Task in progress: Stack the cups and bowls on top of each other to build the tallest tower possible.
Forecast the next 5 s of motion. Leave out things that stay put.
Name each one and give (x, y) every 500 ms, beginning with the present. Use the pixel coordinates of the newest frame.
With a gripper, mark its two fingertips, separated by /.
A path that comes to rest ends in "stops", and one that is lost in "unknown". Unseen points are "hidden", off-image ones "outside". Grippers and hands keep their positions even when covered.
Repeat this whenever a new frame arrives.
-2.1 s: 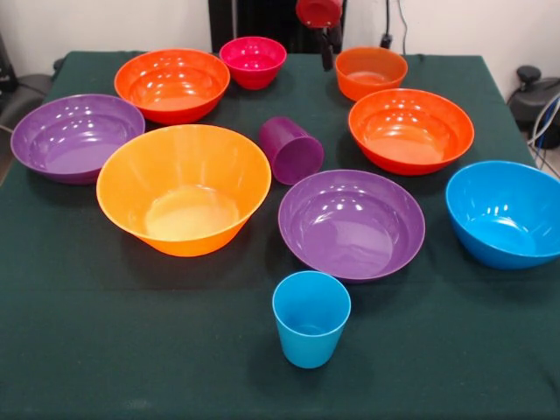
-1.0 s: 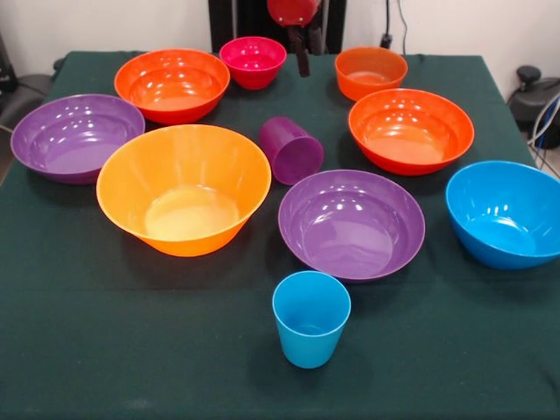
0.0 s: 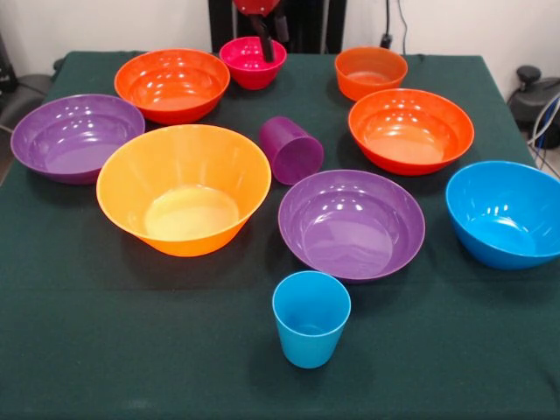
gripper: (286, 39)/(276, 54) (274, 37)/(264, 52) (251, 39)/(239, 53) (248, 39)/(236, 53) (252, 41)/(241, 55) (255, 45)/(245, 59) (256, 46)/(246, 61) (264, 48)/(254, 63) (264, 50)/(254, 65) (264, 50)/(254, 66) (270, 51)/(260, 66)

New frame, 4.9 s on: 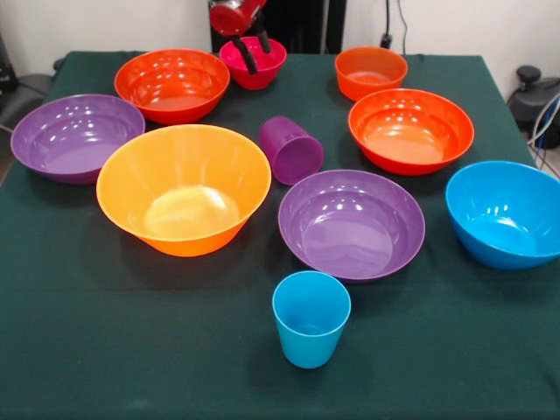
gripper: (270, 51)/(260, 66) (268, 52)/(258, 67) (257, 54)/(247, 69) (249, 56)/(238, 70) (250, 60)/(240, 74) (253, 59)/(242, 73) (255, 57)/(244, 71) (258, 52)/(247, 66) (255, 54)/(245, 67) (260, 58)/(253, 70) (281, 62)/(281, 62)

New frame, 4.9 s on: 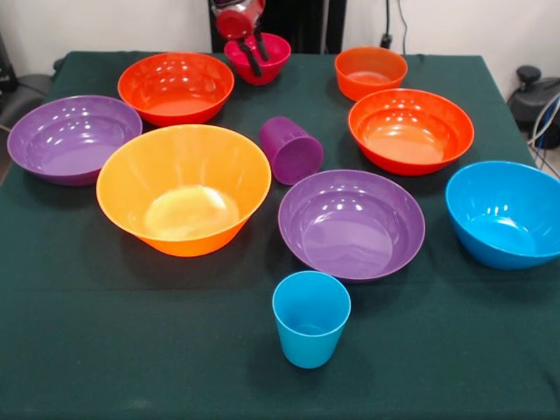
small pink bowl: (258, 58) (273, 49) (275, 45) (268, 49) (288, 33) (311, 33) (332, 46) (350, 38) (355, 22) (389, 71) (433, 92)
gripper: (269, 58)/(264, 70) (285, 58)/(285, 58) (277, 53)/(277, 53) (277, 42)/(277, 42) (292, 31)/(292, 31) (312, 34)/(312, 34) (326, 55)/(326, 55) (350, 53)/(350, 53) (348, 41)/(348, 41) (372, 102)/(372, 102) (425, 127)/(425, 127)

